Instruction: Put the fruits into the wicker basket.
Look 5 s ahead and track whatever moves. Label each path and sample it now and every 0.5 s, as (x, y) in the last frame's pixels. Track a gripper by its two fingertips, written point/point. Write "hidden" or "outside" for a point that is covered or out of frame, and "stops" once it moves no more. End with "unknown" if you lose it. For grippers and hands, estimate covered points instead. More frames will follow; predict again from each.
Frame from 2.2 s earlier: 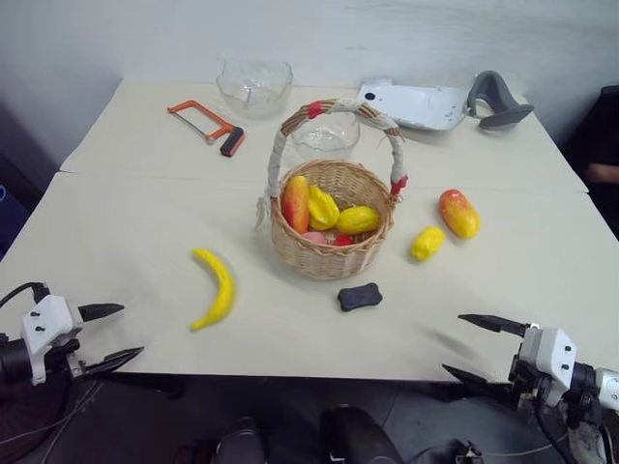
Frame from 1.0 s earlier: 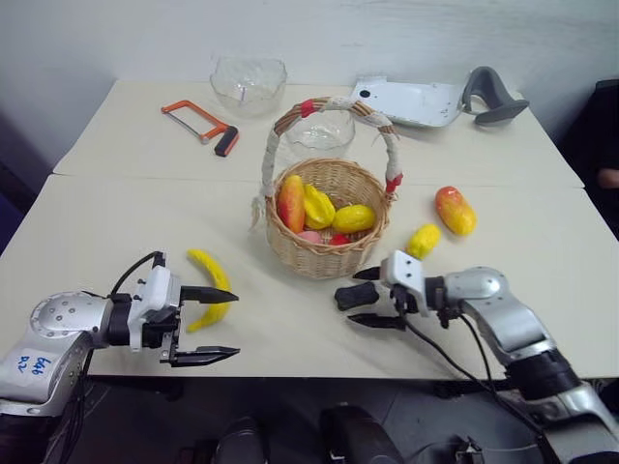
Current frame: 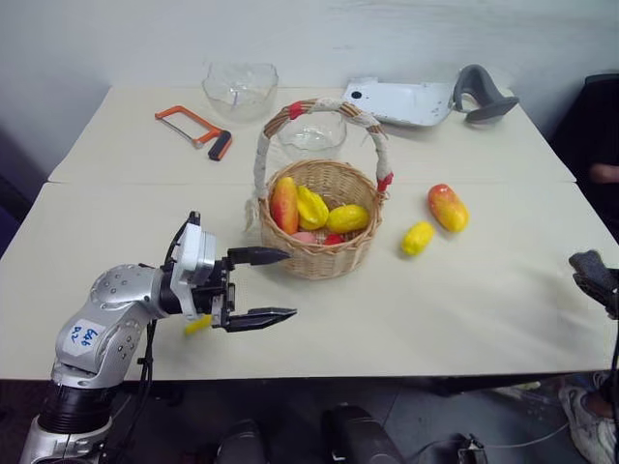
black board eraser: (592, 270) (579, 272) (588, 288) (589, 290) (586, 287) (586, 286) (586, 287) (587, 286) (591, 286) (591, 283) (586, 280)
yellow banana: (211, 293) (205, 295) (220, 290) (223, 287) (222, 286) (219, 283) (214, 282) (222, 283) (279, 261) (335, 220) (339, 216)
red-yellow mango: (448, 207) (444, 205) (458, 214) (458, 216) (455, 215) (454, 214) stops
wicker basket: (320, 206) (315, 205) (332, 207) (334, 210) (330, 211) stops
left gripper: (292, 255)/(298, 311) (186, 241)/(205, 281) (67, 287)/(101, 309) (139, 293)/(167, 312) (228, 281)/(251, 301) (213, 269)/(246, 291) (212, 287)/(238, 301) (211, 296)/(223, 316) (260, 266)/(268, 298) (304, 210)/(310, 244) (206, 209)/(218, 257)
right gripper: (583, 265)/(573, 276) (535, 234)/(497, 256) (407, 259)/(388, 311) (385, 264)/(368, 319) (391, 261)/(372, 313) (392, 263)/(373, 316) (392, 262)/(373, 313) (409, 257)/(386, 304) (439, 255)/(411, 298) (463, 267)/(429, 305) (515, 298)/(468, 314)

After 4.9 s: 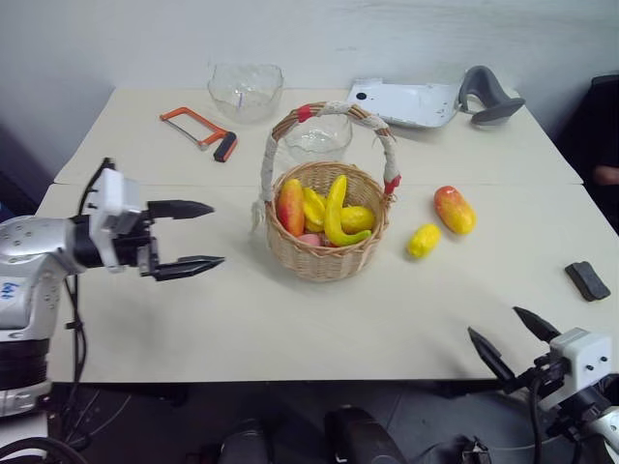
black board eraser: (587, 280) (581, 274) (574, 266) (575, 267) (579, 269) (583, 273) (587, 276) (580, 271) (575, 266) (565, 260) (563, 261)
yellow banana: (339, 216) (333, 213) (326, 211) (327, 211) (329, 211) (333, 210) (338, 210) (332, 209) (325, 208) (311, 208) (309, 211)
yellow lemon: (423, 241) (415, 236) (405, 230) (406, 219) (393, 212) (355, 216) (317, 219) (311, 219) (305, 219) (291, 219) (283, 219)
red-yellow mango: (455, 210) (449, 205) (442, 200) (444, 200) (446, 201) (450, 204) (454, 206) (449, 203) (442, 199) (413, 206) (352, 208)
wicker basket: (327, 208) (320, 206) (312, 203) (313, 203) (316, 203) (321, 204) (326, 204) (320, 204) (313, 204) (301, 203) (299, 204)
left gripper: (215, 209)/(225, 259) (225, 209)/(236, 258) (250, 209)/(258, 260) (251, 206)/(261, 258) (254, 198)/(265, 251) (257, 187)/(272, 240) (260, 175)/(280, 229) (280, 169)/(297, 224) (280, 172)/(298, 224) (237, 194)/(257, 239) (185, 222)/(204, 261)
right gripper: (513, 306)/(468, 327) (481, 263)/(438, 272) (440, 220)/(401, 218) (427, 216)/(390, 216) (444, 220)/(408, 225) (463, 233)/(426, 249) (482, 246)/(445, 273) (485, 214)/(450, 232) (457, 182)/(429, 196) (420, 194)/(399, 216) (358, 193)/(340, 223)

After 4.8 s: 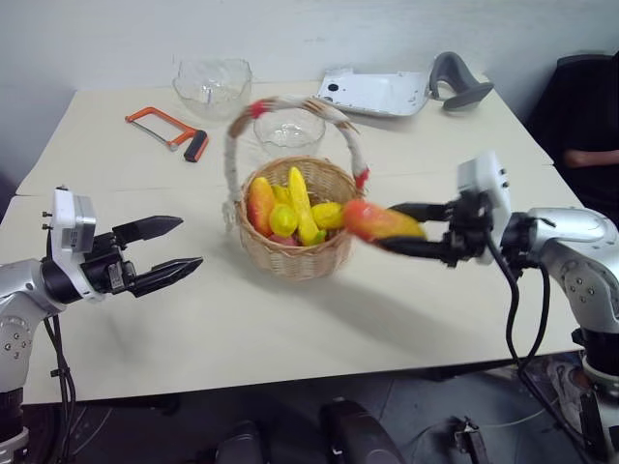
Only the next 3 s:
yellow banana: (304, 209) (316, 215) (317, 216) (316, 217) (375, 211) (507, 204) (511, 195)
yellow lemon: (283, 219) (283, 219) (283, 219) (281, 220) (333, 195) (483, 183) (489, 169)
red-yellow mango: (383, 224) (307, 185) (324, 193) (327, 195) (391, 191) (533, 199) (529, 187)
wicker basket: (297, 204) (303, 204) (303, 205) (301, 206) (368, 190) (508, 190) (513, 177)
left gripper: (184, 219)/(203, 259) (186, 226)/(206, 265) (185, 227)/(207, 266) (198, 222)/(219, 262) (215, 218)/(233, 259) (261, 196)/(274, 240) (272, 199)/(283, 243)
right gripper: (387, 208)/(373, 242) (315, 171)/(291, 196) (397, 188)/(375, 220) (343, 178)/(335, 199) (420, 177)/(413, 185) (557, 188)/(551, 195) (557, 177)/(552, 184)

